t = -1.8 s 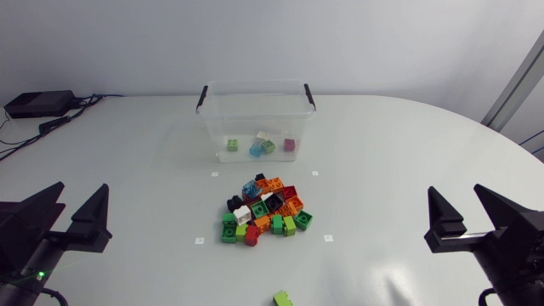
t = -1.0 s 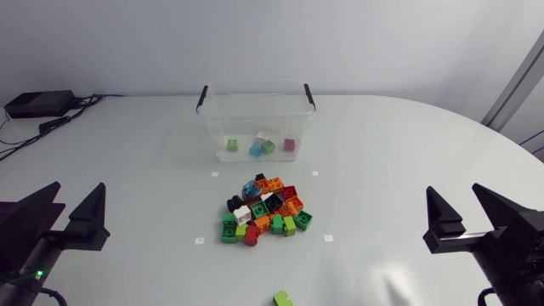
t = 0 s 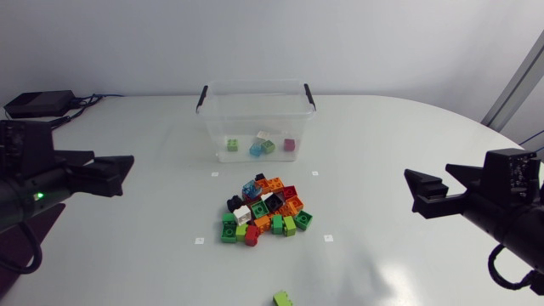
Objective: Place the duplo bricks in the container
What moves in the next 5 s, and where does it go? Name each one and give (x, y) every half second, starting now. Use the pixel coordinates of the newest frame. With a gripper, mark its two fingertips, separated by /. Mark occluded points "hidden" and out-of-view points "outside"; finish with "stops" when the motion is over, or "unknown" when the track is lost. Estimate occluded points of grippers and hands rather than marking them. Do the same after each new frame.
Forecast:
translucent blue brick: (252, 190) (252, 190) (252, 190) (252, 190) hidden hidden (259, 195) (257, 176) (253, 154) (244, 137) (241, 125)
robot's left gripper: (97, 158)/(138, 164) (152, 174)/(181, 195) (204, 166)/(226, 188) (235, 165)/(256, 187) (243, 177)/(261, 196) (245, 186)/(259, 201) (249, 197)/(256, 206) (251, 189)/(258, 198) (243, 159)/(251, 168) (235, 145)/(244, 154) (232, 138)/(241, 146)
robot's right gripper: (399, 176)/(442, 171) (375, 198)/(412, 192) (354, 237)/(386, 218) (321, 285)/(341, 247) outside/(318, 263) outside/(312, 268) outside/(296, 267) outside/(288, 275) outside/(283, 283) outside/(278, 297) outside/(288, 304)

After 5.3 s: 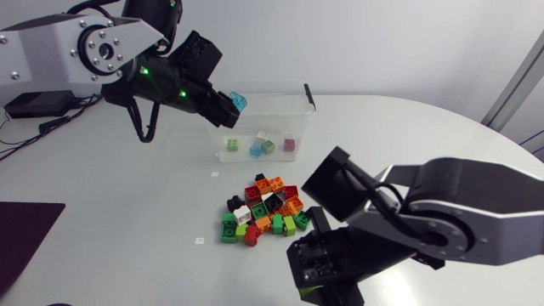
translucent blue brick: (237, 102) (232, 88) (234, 102) (239, 130) (242, 148) stops
lime green brick: (309, 290) (311, 226) (306, 177) (295, 134) (286, 103) (280, 102) (276, 127) (272, 150) stops
robot's left gripper: (229, 111)/(238, 118) (223, 100)/(233, 105) (221, 90)/(238, 97) (200, 77)/(230, 89) (189, 110)/(216, 131) (205, 152)/(225, 181) (221, 170)/(237, 200) (226, 190)/(239, 222) (229, 202)/(241, 231) (237, 209)/(247, 231) (244, 219)/(248, 228)
robot's right gripper: (305, 302)/(300, 282) (306, 244)/(305, 225) (304, 187)/(307, 170) (292, 130)/(299, 119) (280, 101)/(288, 94) (276, 97)/(285, 90) (268, 98)/(289, 84) (288, 92)/(315, 71) (302, 153)/(326, 124) (315, 205)/(335, 174) (319, 234)/(336, 203)

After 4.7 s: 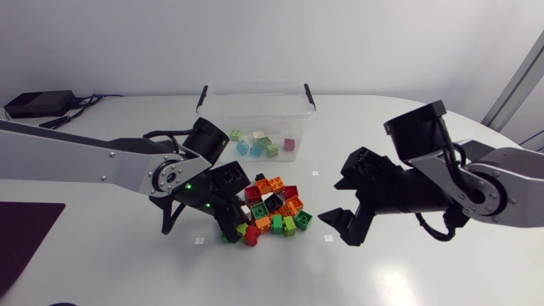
white brick: (242, 214) (243, 216) (236, 184) (231, 145) (225, 106) (230, 92) (234, 97) (236, 114) (238, 134) (241, 153) (241, 153)
green brick: (303, 220) (303, 220) (303, 220) (304, 217) (305, 213) (313, 193) (312, 154) (301, 128) (287, 106) (274, 84) (273, 126)
robot's left gripper: (240, 212)/(247, 226) (243, 219)/(247, 227) (238, 189)/(242, 196) (227, 149)/(233, 156) (226, 110)/(233, 116) (231, 95)/(238, 99) (231, 92)/(239, 96) (215, 78)/(239, 89) (196, 105)/(221, 126) (200, 162)/(215, 190) (208, 190)/(216, 222)
robot's right gripper: (318, 223)/(335, 192) (318, 244)/(334, 214) (304, 244)/(320, 217) (297, 232)/(311, 210) (302, 226)/(308, 217) (312, 204)/(319, 194) (309, 167)/(317, 157) (295, 120)/(304, 112) (279, 95)/(288, 89) (272, 91)/(280, 86) (266, 98)/(286, 85)

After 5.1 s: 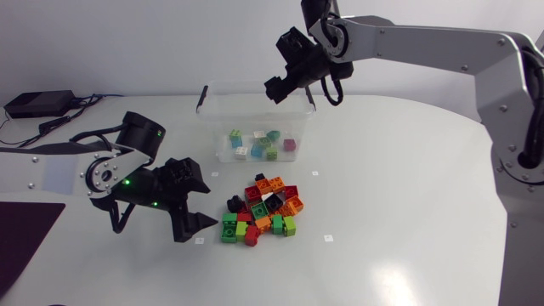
green brick: (229, 233) (229, 233) (229, 233) (231, 236) (232, 241) (231, 240) (225, 214) (219, 187) (216, 148) (218, 114) (221, 90)
robot's left gripper: (210, 195)/(217, 229) (219, 228)/(219, 265) (223, 232)/(221, 267) (231, 230)/(229, 266) (236, 233)/(233, 267) (235, 242)/(233, 263) (230, 238)/(229, 257) (217, 211)/(217, 231) (217, 137)/(223, 155) (217, 104)/(226, 119) (218, 92)/(228, 105)
robot's right gripper: (266, 98)/(288, 84) (279, 99)/(305, 81) (296, 135)/(322, 115) (307, 173)/(330, 148) (308, 188)/(330, 161) (307, 209)/(327, 179) (310, 224)/(328, 191) (307, 255)/(315, 218) (300, 252)/(302, 214) (294, 256)/(293, 221) (292, 260)/(290, 234)

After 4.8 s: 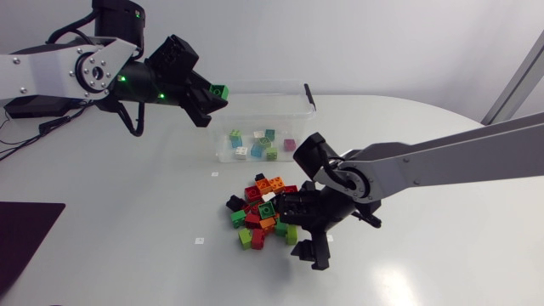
green brick: (218, 94) (226, 85) (233, 76) (240, 112) (244, 141) stops
lime green brick: (292, 234) (299, 233) (306, 231) (308, 189) (301, 137) (286, 100) (277, 103) (278, 131) (279, 149) stops
robot's left gripper: (217, 94)/(227, 107) (220, 85)/(231, 96) (231, 76)/(243, 86) (224, 73)/(245, 89) (199, 66)/(225, 90) (199, 128)/(217, 159) (212, 165)/(223, 201) (229, 196)/(233, 235) (231, 232)/(231, 271) (236, 233)/(238, 268) (242, 227)/(247, 253)
robot's right gripper: (293, 260)/(292, 229) (293, 254)/(292, 241) (304, 247)/(303, 233) (309, 213)/(310, 199) (297, 144)/(303, 133) (279, 98)/(287, 90) (269, 93)/(277, 87) (262, 96)/(280, 81) (286, 89)/(311, 69) (308, 123)/(334, 99) (319, 179)/(338, 151)

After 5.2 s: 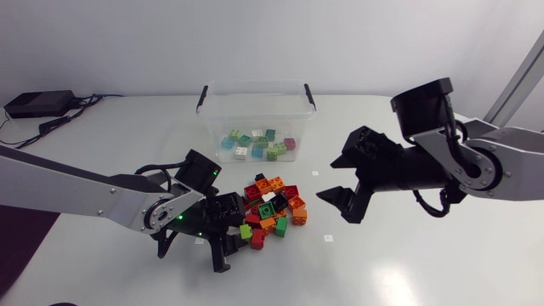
lime green brick: (246, 233) (245, 231) (238, 209) (229, 182) (221, 156) (223, 128) (227, 100) (235, 104) (246, 128) (253, 142) (255, 142)
orange brick: (299, 217) (299, 217) (299, 218) (299, 219) (298, 221) (301, 195) (304, 163) (295, 131) (277, 98) (262, 96) (249, 141)
robot's left gripper: (242, 230)/(246, 250) (244, 232)/(247, 245) (229, 220)/(232, 234) (217, 195)/(221, 208) (215, 160)/(220, 173) (221, 117)/(228, 127) (222, 91)/(230, 98) (223, 89)/(238, 101) (195, 60)/(222, 82) (196, 110)/(216, 135) (220, 157)/(231, 189)
robot's right gripper: (316, 199)/(332, 168) (310, 242)/(317, 209) (306, 243)/(311, 213) (299, 235)/(303, 211) (296, 235)/(297, 224) (302, 226)/(304, 217) (304, 182)/(306, 174) (294, 134)/(298, 127) (277, 100)/(282, 95) (259, 93)/(264, 89) (255, 102)/(273, 87)

